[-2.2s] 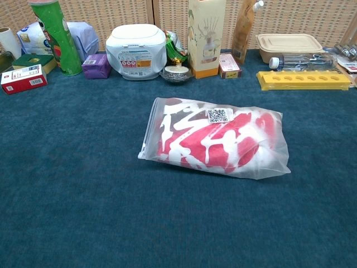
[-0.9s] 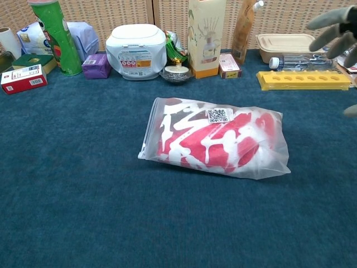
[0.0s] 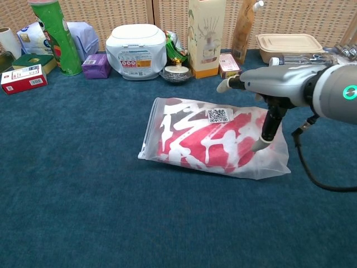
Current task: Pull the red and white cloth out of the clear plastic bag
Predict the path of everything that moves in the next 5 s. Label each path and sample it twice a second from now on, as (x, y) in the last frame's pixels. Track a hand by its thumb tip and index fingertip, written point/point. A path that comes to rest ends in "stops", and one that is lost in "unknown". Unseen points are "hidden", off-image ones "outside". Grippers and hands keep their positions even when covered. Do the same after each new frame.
red and white cloth: (215, 138) (219, 139) (215, 141) (211, 142) (203, 138) (192, 133) (185, 130) (179, 129) (173, 130) (172, 128) (175, 131)
clear plastic zip bag: (215, 138) (218, 139) (214, 140) (209, 141) (200, 137) (189, 131) (181, 128) (175, 128) (169, 129) (169, 127) (172, 130)
left robot hand: outside outside outside outside outside outside (70, 96)/(90, 76) (102, 107)/(120, 88) (125, 118)/(141, 100) (125, 109)/(135, 96) (125, 106)/(131, 97)
right robot hand: (252, 149)/(218, 91) (249, 155)/(220, 104) (239, 152)/(217, 111) (229, 147)/(215, 115) (225, 143)/(210, 109) (219, 139)/(204, 102) (214, 137)/(198, 98) (208, 136)/(194, 96) (201, 134)/(187, 94) (201, 133)/(189, 93) (206, 139)/(193, 100)

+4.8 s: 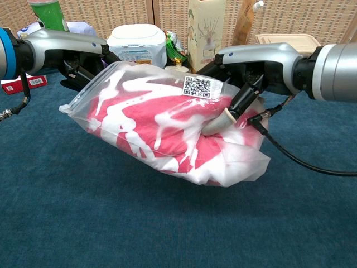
red and white cloth: (172, 125) (179, 139) (183, 145) (180, 150) (177, 152) (173, 156) (191, 157) (195, 157) (192, 158) (190, 155) (191, 149)
clear plastic zip bag: (168, 124) (176, 138) (181, 145) (179, 150) (177, 152) (174, 157) (191, 157) (196, 156) (195, 157) (193, 154) (194, 149)
left robot hand: (122, 100)/(129, 91) (129, 113)/(135, 105) (138, 127)/(142, 118) (134, 140)/(137, 131) (128, 145)/(132, 136) (121, 152)/(125, 143) (142, 154)/(145, 145) (151, 153)/(153, 145) (151, 151)/(154, 144) (150, 147)/(153, 140) (146, 141)/(149, 134)
right robot hand: (202, 132)/(191, 93) (212, 147)/(197, 109) (245, 136)/(213, 93) (283, 155)/(248, 117) (290, 170)/(264, 142) (291, 181)/(262, 152) (279, 181)/(258, 152) (269, 179)/(257, 154) (254, 175)/(247, 154) (244, 165)/(245, 151) (252, 156)/(255, 144)

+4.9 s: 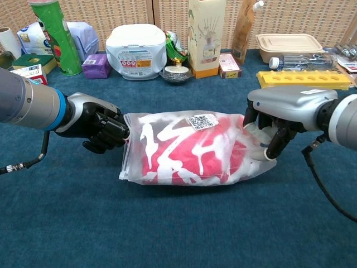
red and white cloth: (191, 149) (190, 150) (190, 152) (190, 152) (189, 148) (189, 137) (188, 122) (178, 107) (176, 103) (164, 109) (119, 119)
clear plastic zip bag: (194, 149) (194, 149) (195, 151) (194, 152) (195, 148) (205, 137) (218, 124) (229, 113) (248, 104) (274, 99) (282, 123)
left robot hand: (147, 141)/(150, 134) (145, 143)/(148, 136) (145, 143)/(148, 137) (146, 141)/(149, 135) (142, 135)/(145, 129) (134, 119)/(137, 113) (125, 99)/(128, 94) (111, 78)/(113, 73) (101, 67)/(103, 62) (77, 63)/(79, 58) (42, 59)/(45, 54)
right robot hand: (250, 156)/(254, 143) (258, 159)/(256, 149) (259, 164)/(256, 155) (257, 166)/(254, 160) (259, 159)/(257, 153) (277, 145)/(275, 140) (289, 135)/(289, 129) (298, 127)/(297, 121) (320, 114)/(319, 108) (344, 105)/(343, 100) (356, 106)/(356, 96)

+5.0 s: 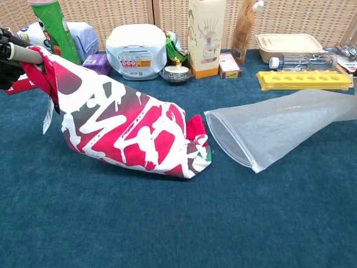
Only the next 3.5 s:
red and white cloth: (119, 119) (124, 125) (126, 135) stops
clear plastic zip bag: (282, 123) (278, 127) (274, 128) (270, 126) (273, 137) (275, 141) stops
left robot hand: (42, 59)/(45, 54) (40, 63)/(57, 53) (22, 62)/(36, 29) outside (1, 36)/(2, 23) outside outside outside
right robot hand: (356, 106)/(356, 96) (356, 110)/(348, 93) (352, 110)/(335, 61) (345, 106)/(330, 53) (351, 118)/(329, 66) outside outside outside

